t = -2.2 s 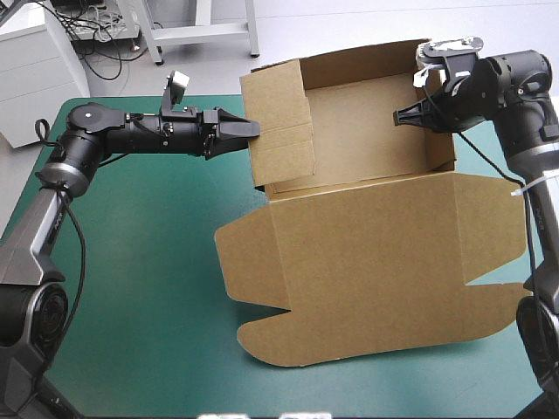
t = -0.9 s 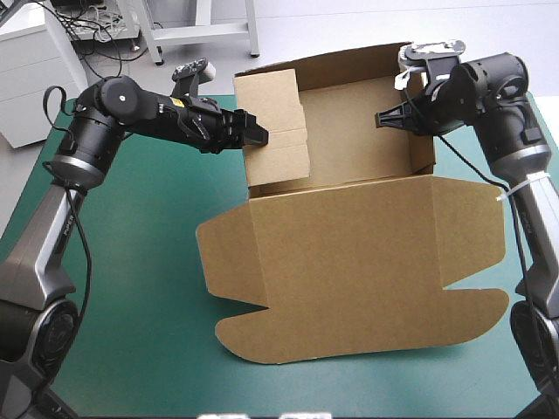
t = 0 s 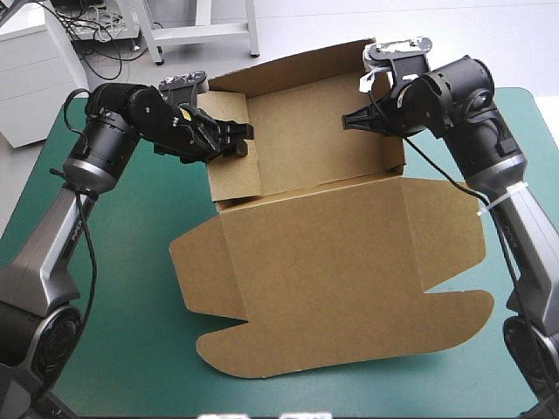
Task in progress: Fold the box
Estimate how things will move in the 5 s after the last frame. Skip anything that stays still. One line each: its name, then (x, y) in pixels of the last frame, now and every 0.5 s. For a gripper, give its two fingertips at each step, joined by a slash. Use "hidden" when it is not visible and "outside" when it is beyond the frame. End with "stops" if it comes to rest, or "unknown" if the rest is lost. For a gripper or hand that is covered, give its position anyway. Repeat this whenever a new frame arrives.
brown cardboard box: (318, 216) (311, 208) (311, 205) (316, 227) (316, 254) (318, 278) (317, 278) (315, 273) stops
left gripper: (246, 151)/(229, 154) (240, 140)/(220, 144) (219, 149)/(210, 149) (238, 155)/(231, 155) (245, 178)/(238, 178) (251, 201)/(245, 201) (252, 202)/(245, 202) (259, 201)/(236, 200) (245, 133)/(216, 133) (228, 108)/(192, 108) (180, 182)/(136, 175)
right gripper: (383, 134)/(390, 132) (381, 131)/(389, 130) (383, 131)/(390, 130) (381, 147)/(388, 147) (382, 178)/(389, 178) (384, 206)/(390, 206) (384, 207)/(391, 207) (365, 209)/(402, 207) (371, 155)/(424, 155) (374, 132)/(434, 133) (372, 155)/(425, 155)

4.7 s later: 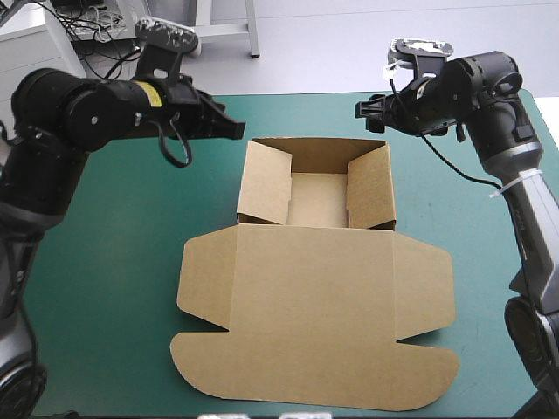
brown cardboard box: (315, 273) (315, 273) (326, 261) (345, 241) (419, 219) (476, 227) (485, 242) (483, 247) stops
left gripper: (220, 109)/(182, 108) (152, 232)/(104, 222) (120, 292)/(69, 280) (111, 314)/(60, 302) (106, 319)/(55, 308) (106, 319)/(55, 307) (105, 317)/(55, 306) (105, 317)/(54, 305) (102, 315)/(52, 303) (97, 310)/(45, 299) (91, 305)/(39, 294)
right gripper: (374, 130)/(435, 132) (371, 172)/(419, 171) (388, 180)/(419, 179) (417, 168)/(430, 168) (458, 154)/(465, 155) outside outside outside outside outside (459, 215)/(526, 196)

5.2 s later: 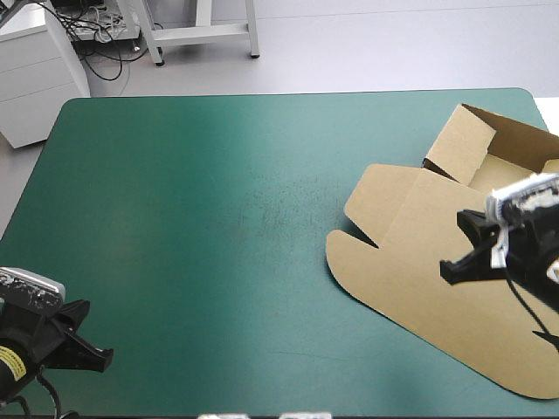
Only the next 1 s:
left gripper: (89, 303)/(37, 292) (91, 311)/(31, 311) (93, 319)/(24, 329)
right gripper: (459, 215)/(526, 196) (465, 257)/(530, 252) (471, 299)/(535, 309)

